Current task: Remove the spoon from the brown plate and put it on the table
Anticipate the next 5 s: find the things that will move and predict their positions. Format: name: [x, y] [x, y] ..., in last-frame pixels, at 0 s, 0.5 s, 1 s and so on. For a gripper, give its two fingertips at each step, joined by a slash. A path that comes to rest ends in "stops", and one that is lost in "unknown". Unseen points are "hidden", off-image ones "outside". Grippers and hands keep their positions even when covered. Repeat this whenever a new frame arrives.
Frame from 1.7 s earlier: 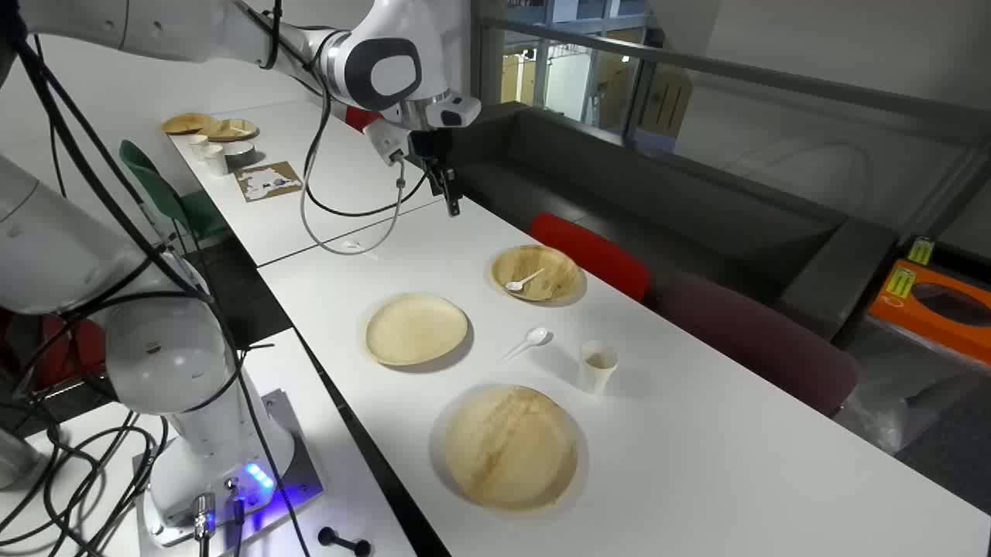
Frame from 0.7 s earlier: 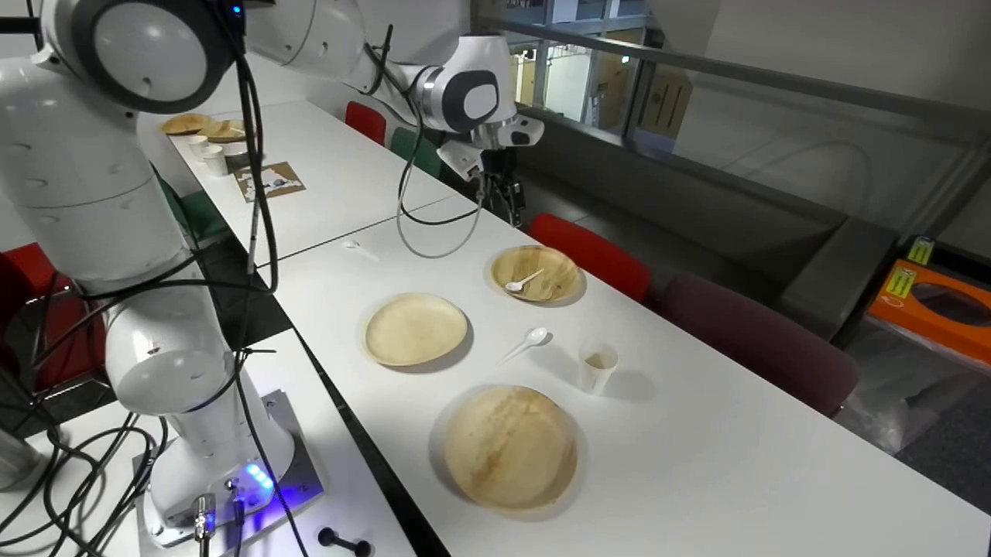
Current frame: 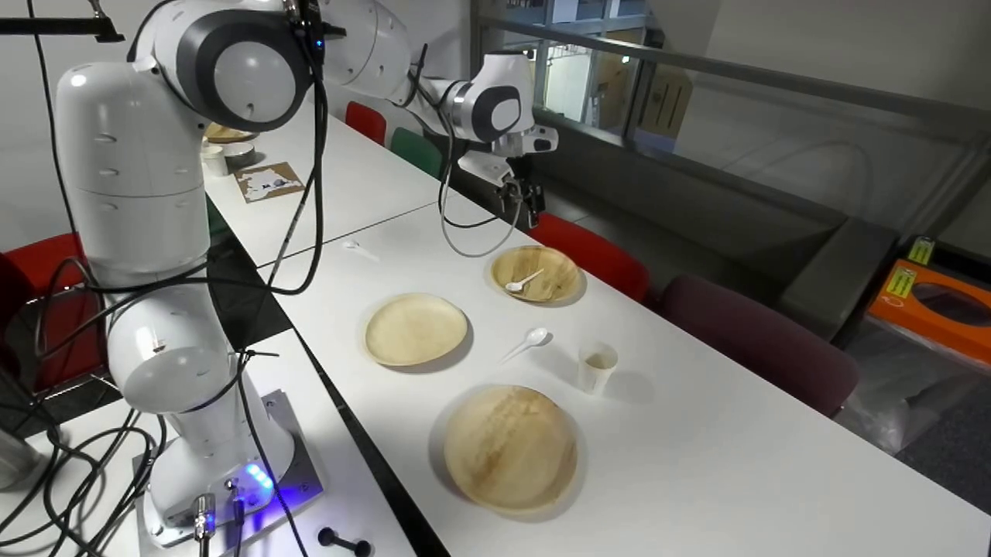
gripper: [535, 226]/[510, 213] [535, 227]/[510, 214] [540, 233]/[517, 220] [541, 243]/[520, 229] [544, 255]/[523, 241] [543, 258]/[522, 244] [540, 264]/[520, 250] [535, 285]/[516, 271] [539, 286]/[520, 272] [538, 289]/[521, 276] [534, 286]/[525, 279]

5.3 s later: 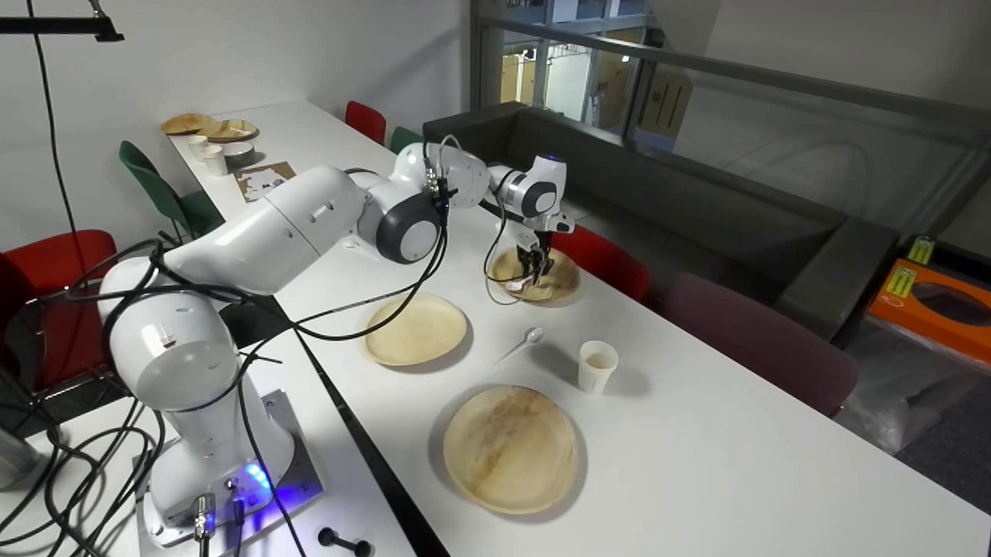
gripper: [535, 286]/[525, 278] [532, 285]/[528, 281] [532, 284]/[529, 282] [535, 280]/[534, 278] [540, 280]/[538, 279] [545, 285]/[543, 284] [546, 280]/[543, 279] [537, 296]/[534, 296] [532, 301]/[529, 302] [522, 301]/[520, 301] [517, 301]/[515, 302]

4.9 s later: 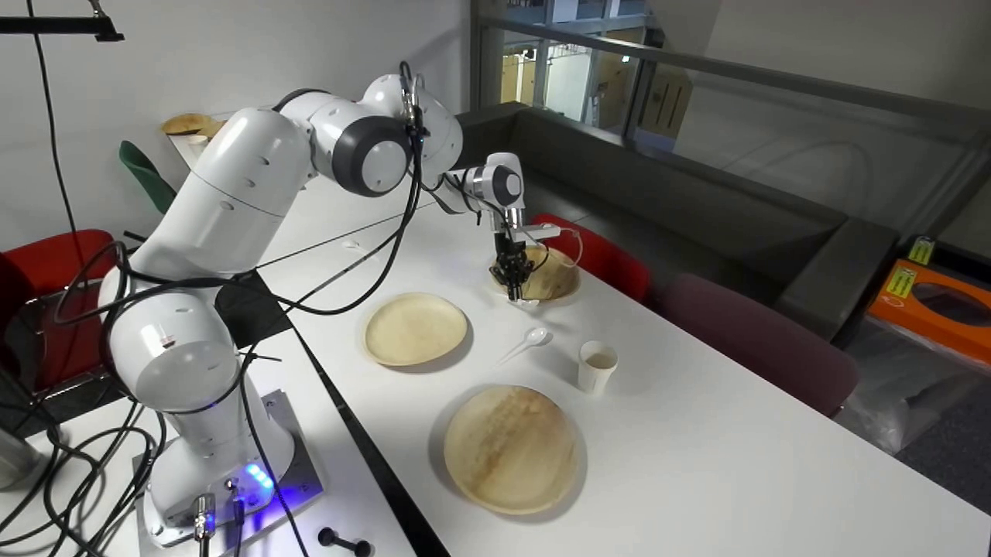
gripper: [518, 301]/[515, 302] [514, 301]/[512, 302] [513, 298]/[512, 299] [512, 293]/[511, 293] [512, 293]/[510, 293] [503, 289]/[503, 290] [511, 286]/[511, 287] [520, 298]/[521, 299] [510, 314]/[512, 315] [502, 318]/[504, 319] [514, 325]/[516, 326]

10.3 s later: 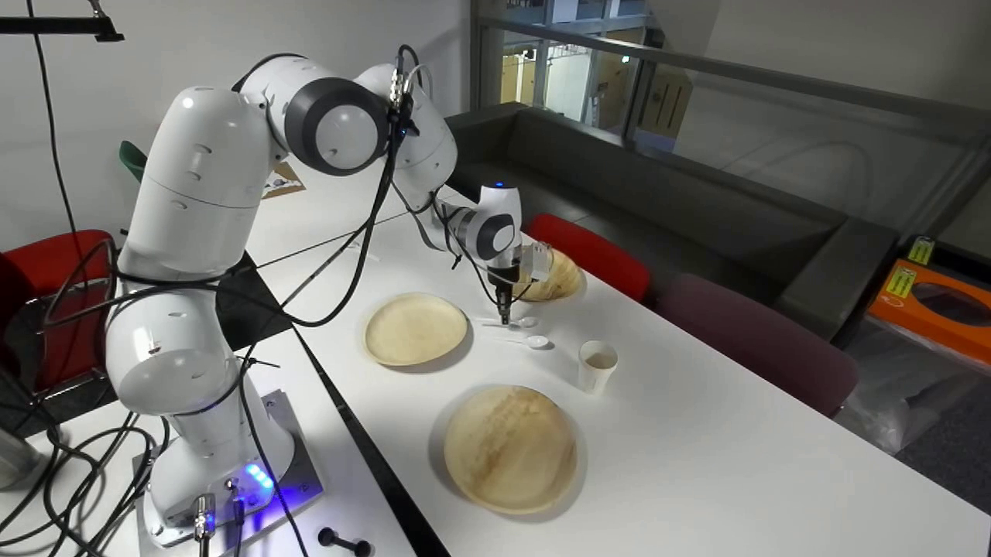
gripper: [506, 322]/[506, 324] [506, 321]/[506, 323] [511, 327]/[511, 329] [510, 329]/[510, 331] [509, 330]/[509, 331] [510, 331]/[509, 333] [513, 334]/[513, 336] [515, 334]/[514, 336] [516, 330]/[514, 340] stops

